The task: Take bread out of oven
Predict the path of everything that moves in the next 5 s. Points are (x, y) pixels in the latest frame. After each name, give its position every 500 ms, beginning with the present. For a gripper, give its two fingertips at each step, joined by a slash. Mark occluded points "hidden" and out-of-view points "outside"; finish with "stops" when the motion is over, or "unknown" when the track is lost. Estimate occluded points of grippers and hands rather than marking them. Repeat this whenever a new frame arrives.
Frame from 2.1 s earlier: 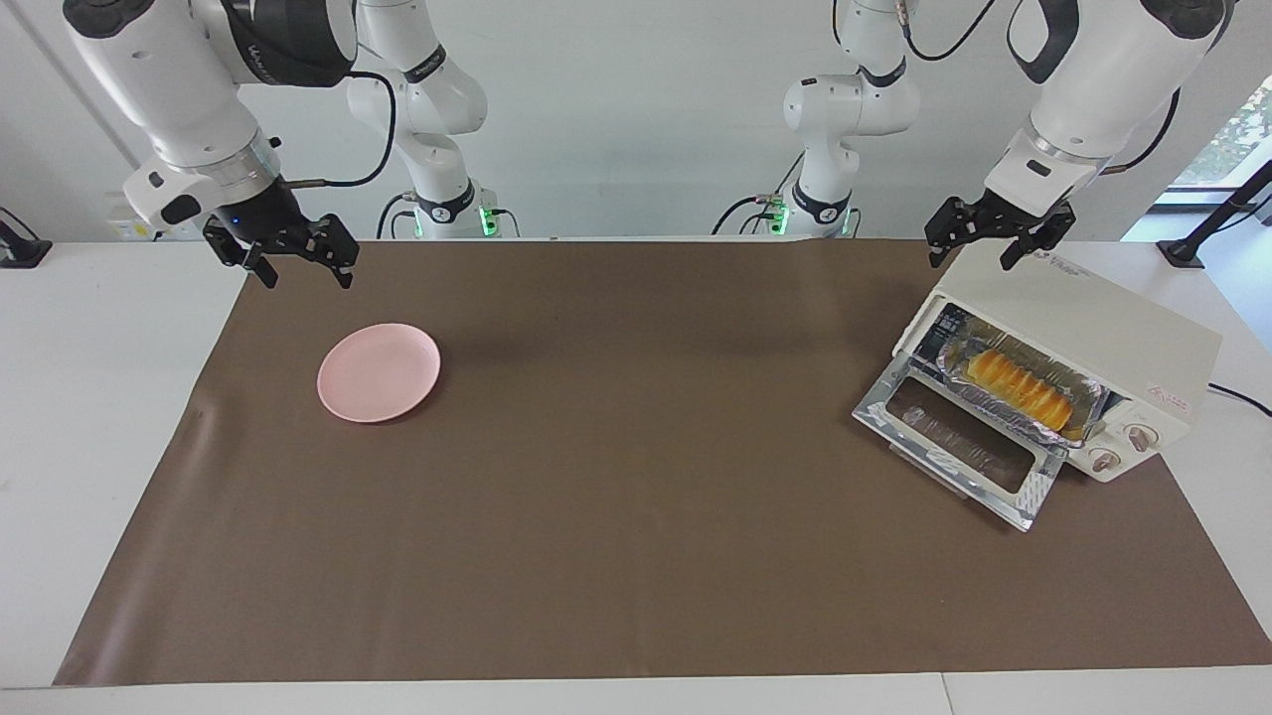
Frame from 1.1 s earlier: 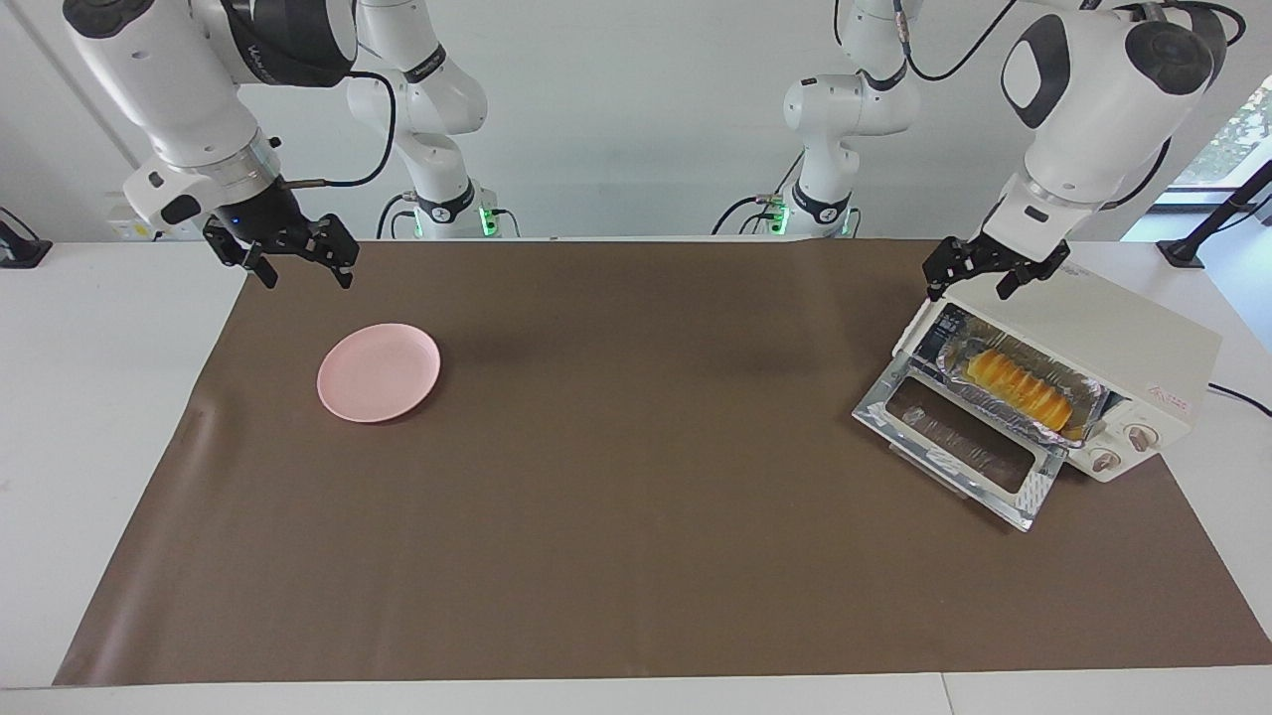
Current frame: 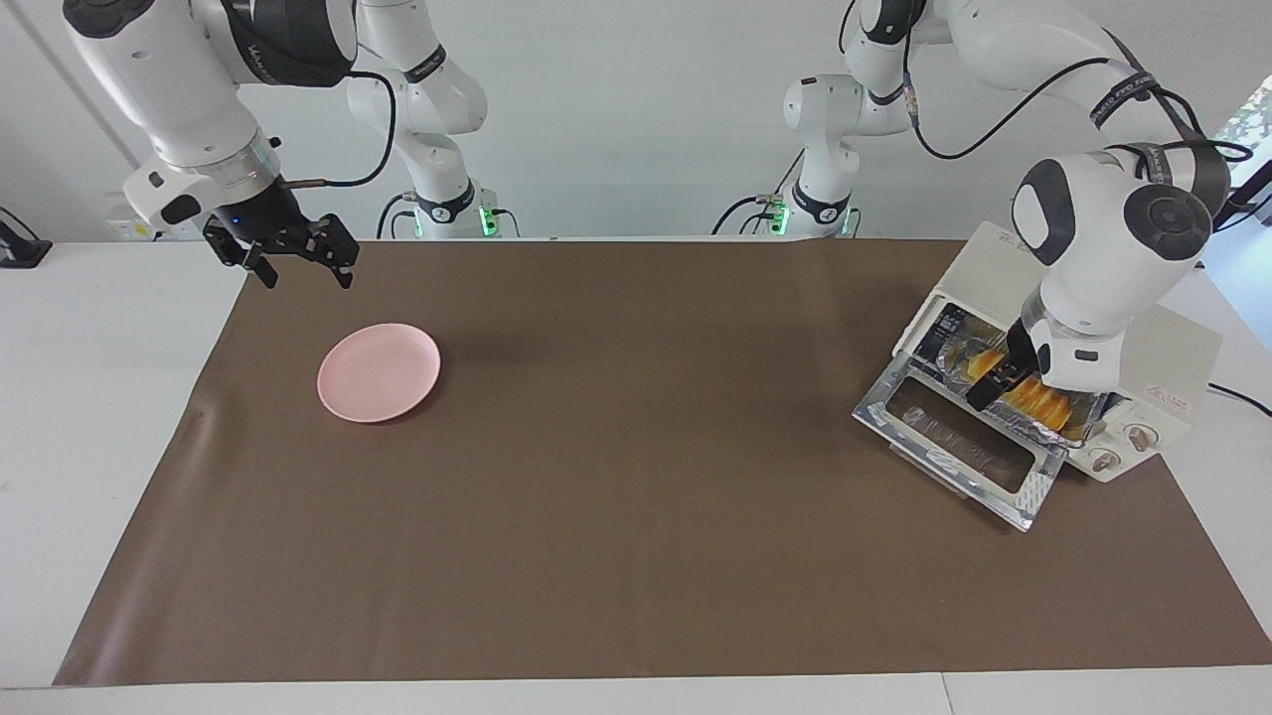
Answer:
foil tray: (1020, 385) (1020, 385) (1020, 385) (1020, 385) (1020, 385) (1020, 385) (1020, 385) (1017, 387) (982, 391) (913, 393) (843, 396)
golden ridged bread loaf: (1020, 389) (1020, 389) (1020, 389) (1020, 389) (1020, 389) (1020, 389) (1020, 389) (1017, 393) (982, 399) (912, 402) (842, 406)
robot's left gripper: (980, 405)/(1023, 369) (977, 422)/(1013, 381) (962, 428)/(996, 387) (961, 427)/(996, 386) (977, 425)/(1010, 383) (971, 429)/(1002, 387) (964, 429)/(996, 387) (970, 421)/(985, 400) (976, 412)/(977, 411) (929, 425)/(929, 424) (813, 415)/(814, 415)

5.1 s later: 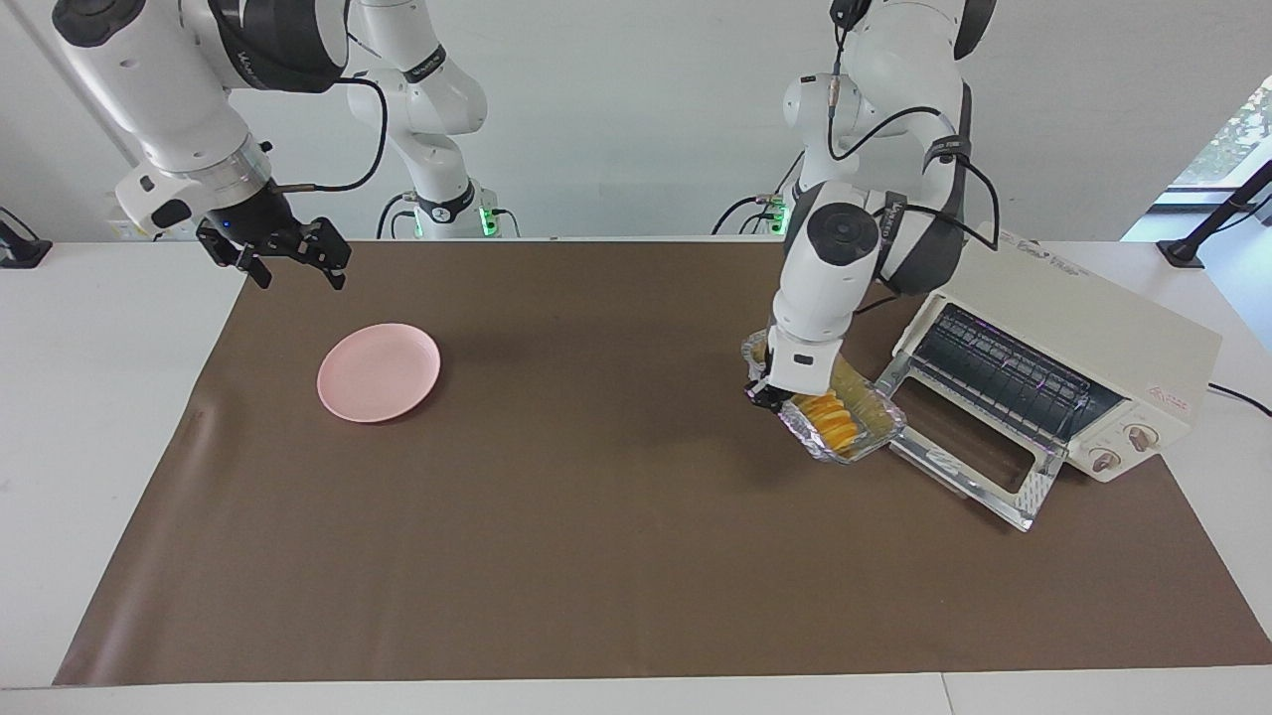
foil tray: (823, 397) (760, 399) (725, 399) (698, 398) (671, 397) (654, 396) stops
golden ridged bread loaf: (821, 407) (750, 406) (713, 405) (687, 404) (661, 403) (647, 403) stops
robot's left gripper: (776, 409)/(777, 408) (705, 403)/(706, 403) (643, 398)/(644, 398) (624, 389)/(625, 389) (619, 392)/(620, 392) (612, 392)/(613, 392) (606, 390)/(613, 391) (583, 386)/(630, 384) (592, 375)/(647, 370) (695, 375)/(751, 358) (838, 354)/(892, 330)
robot's right gripper: (269, 282)/(337, 284) (275, 282)/(342, 284) (281, 279)/(347, 281) (281, 280)/(347, 284) (284, 285)/(348, 292) (286, 285)/(349, 292) (285, 285)/(349, 290) (286, 286)/(351, 290) (330, 291)/(397, 294) (379, 307)/(444, 311) (459, 355)/(519, 355)

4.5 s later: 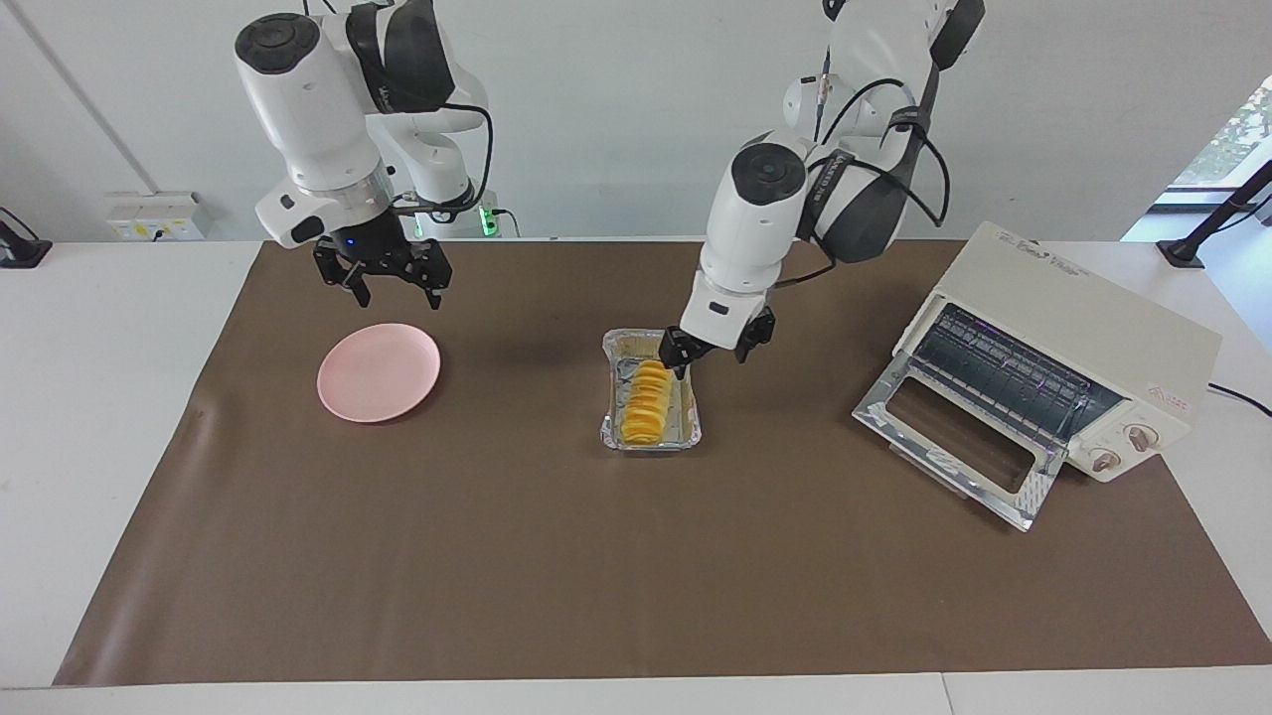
foil tray: (650, 389) (650, 389) (650, 389) (650, 389) (650, 389) (650, 389) (645, 391) (627, 397) (561, 411) (420, 421) (371, 453)
golden ridged bread loaf: (646, 401) (646, 401) (646, 401) (646, 401) (646, 401) (646, 401) (641, 403) (624, 407) (559, 423) (425, 435) (378, 465)
robot's left gripper: (686, 375)/(742, 359) (828, 357)/(882, 332) (920, 316)/(980, 299) (937, 271)/(999, 264) (932, 277)/(994, 272) stops
robot's right gripper: (372, 304)/(437, 307) (453, 352)/(514, 353) (513, 366)/(571, 365) (556, 374)/(610, 378) (572, 386)/(625, 390) (573, 386)/(624, 391) (587, 392)/(611, 396) (598, 396)/(599, 396) (521, 414)/(522, 414) (386, 428)/(387, 428) (305, 468)/(306, 468)

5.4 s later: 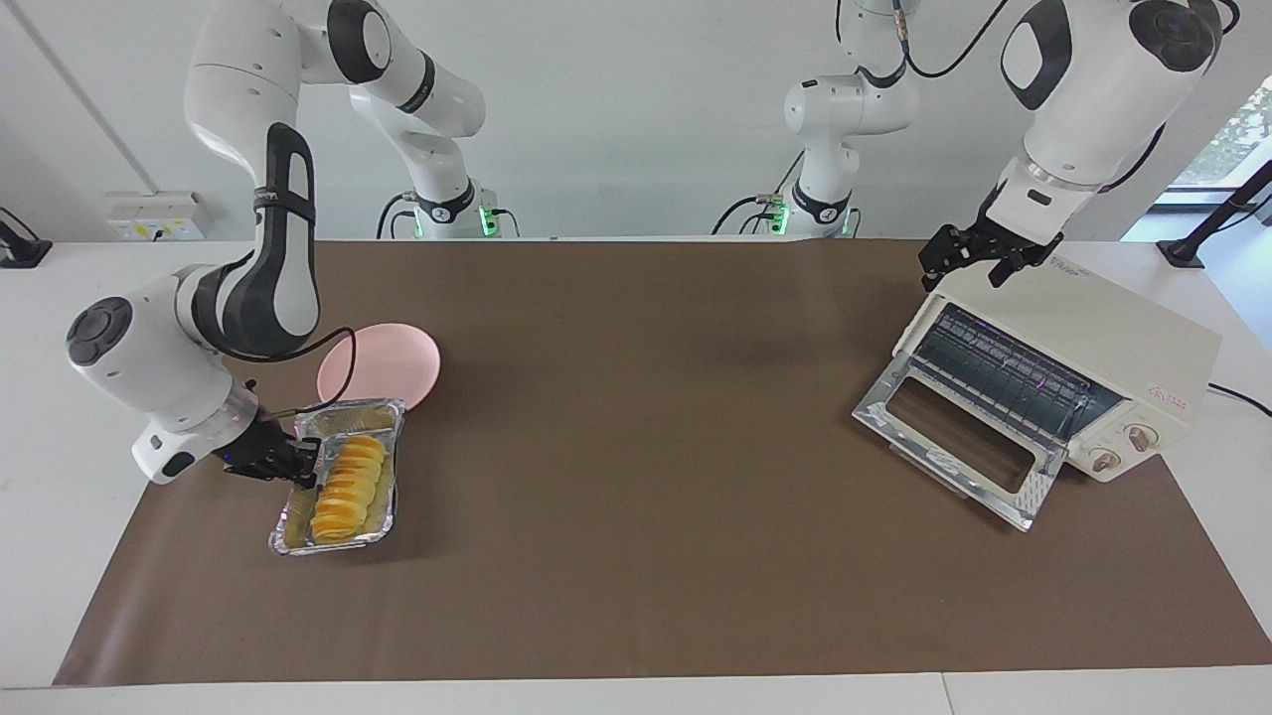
golden ridged bread loaf: (348, 487) (359, 488) (362, 492) (362, 493) (362, 493) (362, 493) (362, 493) (351, 462) (338, 423) (347, 354) (372, 330)
robot's right gripper: (308, 483)/(309, 483) (320, 486)/(322, 486) (312, 483)/(331, 481) (306, 473)/(364, 465) (316, 471)/(374, 468) (322, 474)/(380, 472) (343, 477)/(381, 476) (361, 466)/(369, 465) (337, 408)/(343, 407) (346, 326)/(351, 325) (375, 312)/(379, 312)

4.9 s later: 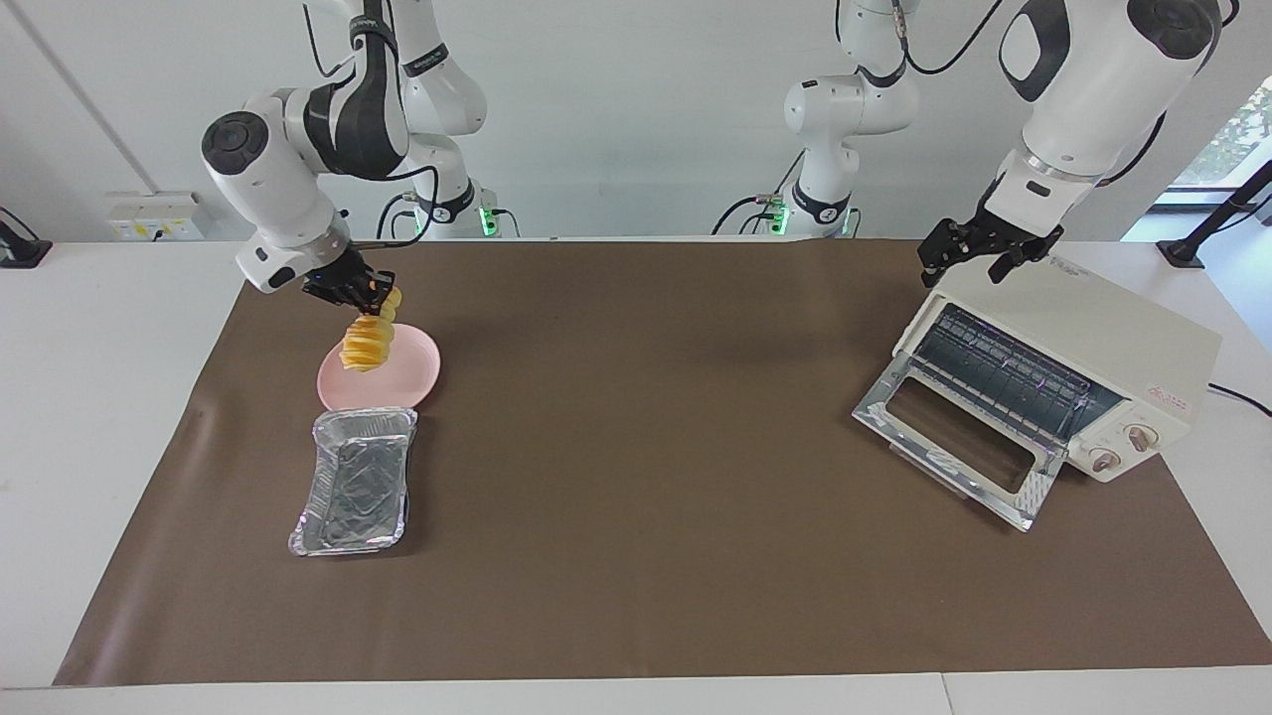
golden ridged bread loaf: (370, 330) (387, 336) (380, 354) (380, 367) stops
robot's right gripper: (370, 313)/(375, 313) (388, 322)/(392, 322) (381, 339)/(385, 339) (379, 356)/(383, 356) (366, 355)/(398, 353) (328, 351)/(385, 346) (288, 304)/(353, 298) (245, 271)/(317, 271) (227, 273)/(299, 275) (221, 274)/(293, 277) (214, 274)/(285, 277)

